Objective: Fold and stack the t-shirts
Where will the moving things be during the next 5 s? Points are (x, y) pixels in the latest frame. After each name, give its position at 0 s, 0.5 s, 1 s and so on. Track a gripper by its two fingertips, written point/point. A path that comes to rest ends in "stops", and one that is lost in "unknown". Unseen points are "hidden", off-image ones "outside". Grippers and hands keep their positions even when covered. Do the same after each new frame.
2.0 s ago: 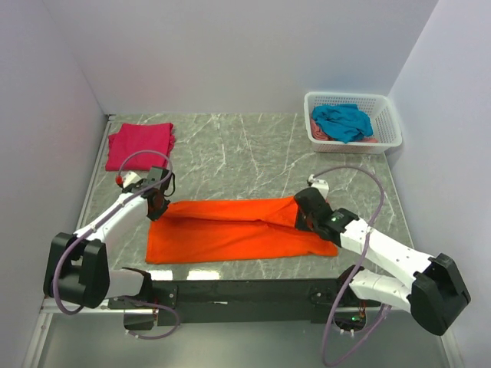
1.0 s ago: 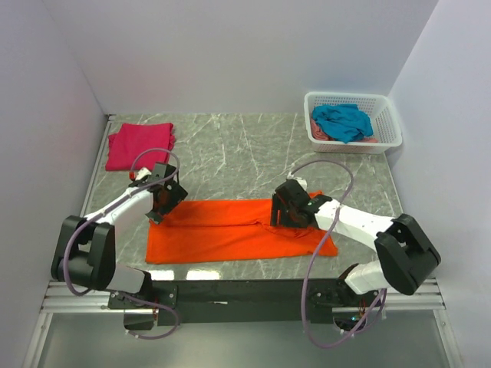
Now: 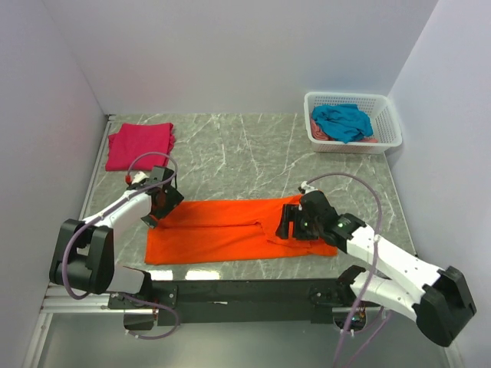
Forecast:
orange t-shirt: (239, 229) (238, 227) (234, 214) (239, 207) (237, 211) (238, 207) (242, 202) stops
robot's left gripper: (158, 222)/(177, 204) (159, 227)/(178, 209) (173, 236)/(189, 215) (196, 267)/(216, 249) (216, 279)/(240, 266) (231, 269)/(256, 259) (223, 259)/(248, 251) (193, 260)/(216, 245) (205, 259)/(212, 255) (205, 262)/(210, 259) (206, 266)/(208, 265)
robot's right gripper: (277, 233)/(295, 234) (283, 220)/(301, 225) (265, 181)/(282, 183) (250, 158)/(264, 158) (234, 157)/(249, 156) (239, 136)/(252, 142) (247, 128)/(261, 135) (254, 128)/(272, 132) (262, 192)/(282, 194) (261, 233)/(280, 232) (254, 273)/(270, 266)

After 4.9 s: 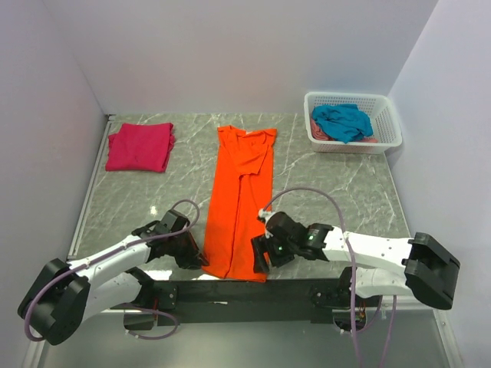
orange t-shirt: (241, 204) (241, 204) (241, 202) (243, 189) (243, 180) (243, 176) stops
robot's left gripper: (206, 266)/(208, 265) (207, 267)/(208, 266) (206, 263)/(207, 263) (216, 232)/(217, 231) (223, 196)/(224, 196) (222, 180)/(223, 180) (221, 176)/(222, 176) (214, 165)/(231, 151) (200, 196)/(220, 182) (206, 215)/(215, 209) (215, 210)/(215, 210)
robot's right gripper: (254, 270)/(271, 263) (254, 282)/(266, 274) (258, 269)/(258, 269) (259, 232)/(259, 232) (267, 198)/(267, 198) (269, 182)/(269, 182) (268, 176)/(268, 176) (263, 158)/(277, 160) (266, 192)/(283, 194) (260, 217)/(274, 219) (262, 219)/(269, 220)

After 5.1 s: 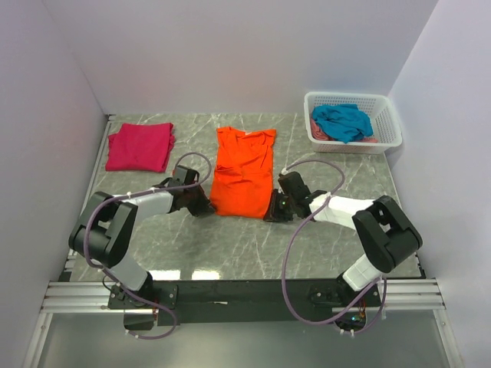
orange t-shirt: (243, 173) (242, 185) (239, 206) (240, 187) (241, 184) (241, 178) (241, 177) (241, 177) (241, 177) (235, 175) (213, 168)
robot's left gripper: (215, 210)/(215, 210) (214, 227)/(214, 227) (206, 246)/(206, 246) (206, 193)/(206, 193) (204, 167)/(205, 167) (210, 153)/(210, 153) (197, 154)/(217, 142) (203, 171)/(224, 163) (213, 176)/(226, 173) (217, 174)/(217, 174) (191, 160)/(191, 160)
robot's right gripper: (264, 219)/(267, 220) (263, 235)/(263, 235) (271, 253)/(271, 253) (279, 193)/(279, 193) (277, 174)/(277, 174) (275, 156)/(275, 156) (265, 147)/(281, 150) (277, 172)/(295, 175) (292, 186)/(310, 190) (300, 195)/(319, 199) (304, 196)/(323, 200)

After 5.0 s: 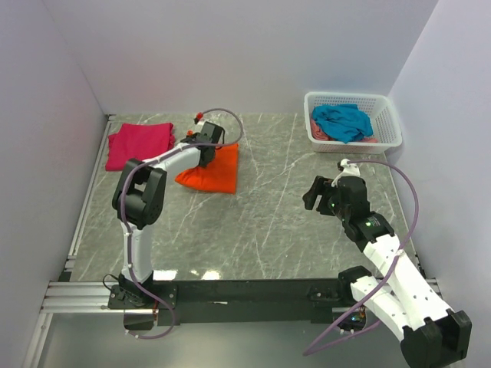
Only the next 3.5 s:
orange t-shirt: (212, 168) (180, 147) (162, 139) (154, 140) (146, 142) (141, 143) stops
robot's left gripper: (189, 159)/(189, 159) (163, 133)/(163, 133) (155, 121)/(155, 121) (149, 114)/(149, 115) (134, 125)/(134, 125) (111, 126)/(135, 127) (121, 112)/(145, 101) (195, 193)/(218, 185)
robot's right gripper: (304, 196)/(324, 200) (306, 195)/(326, 199) (306, 196)/(326, 200) (306, 196)/(326, 200) (307, 197)/(327, 201) (309, 200)/(329, 204) stops

